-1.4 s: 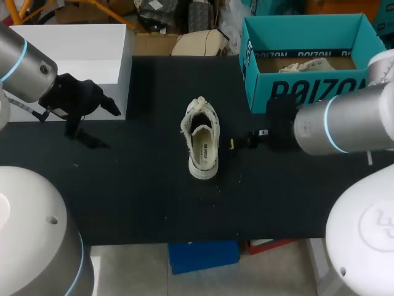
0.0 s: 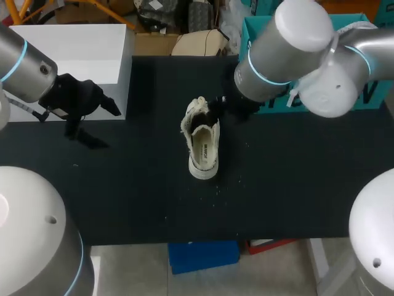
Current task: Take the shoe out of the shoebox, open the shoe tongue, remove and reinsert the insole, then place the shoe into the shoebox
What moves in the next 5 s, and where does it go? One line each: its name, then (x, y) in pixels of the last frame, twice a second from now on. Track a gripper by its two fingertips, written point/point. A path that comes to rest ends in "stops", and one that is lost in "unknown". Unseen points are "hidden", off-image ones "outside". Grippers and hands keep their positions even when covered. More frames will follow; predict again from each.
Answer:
black and cream canvas sneaker: (201, 138) (201, 138) (201, 138) (201, 138) (209, 122) (217, 105) (229, 87) (246, 74) (272, 58) (305, 31) (317, 26)
robot's right gripper: (210, 123)/(231, 122) (212, 122)/(225, 120) (211, 124)/(224, 123) (211, 133)/(223, 132) (211, 137)/(215, 136) (217, 116)/(218, 116) (239, 74)/(239, 74) (242, 67)/(242, 66) (270, 45)/(270, 45) (305, 16)/(305, 15) (316, 15)/(316, 15)

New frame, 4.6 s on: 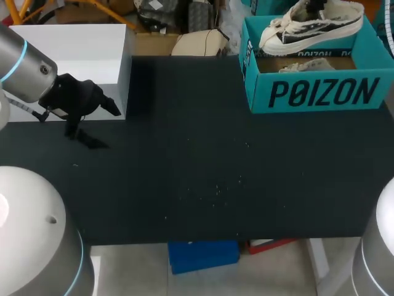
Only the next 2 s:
black and cream canvas sneaker: (311, 27) (318, 26) (314, 36) (309, 47) (304, 54)
robot's right gripper: (309, 15)/(309, 15) (316, 16)/(316, 16) (312, 28)/(311, 28) (305, 40)/(305, 40) (302, 46)/(302, 42)

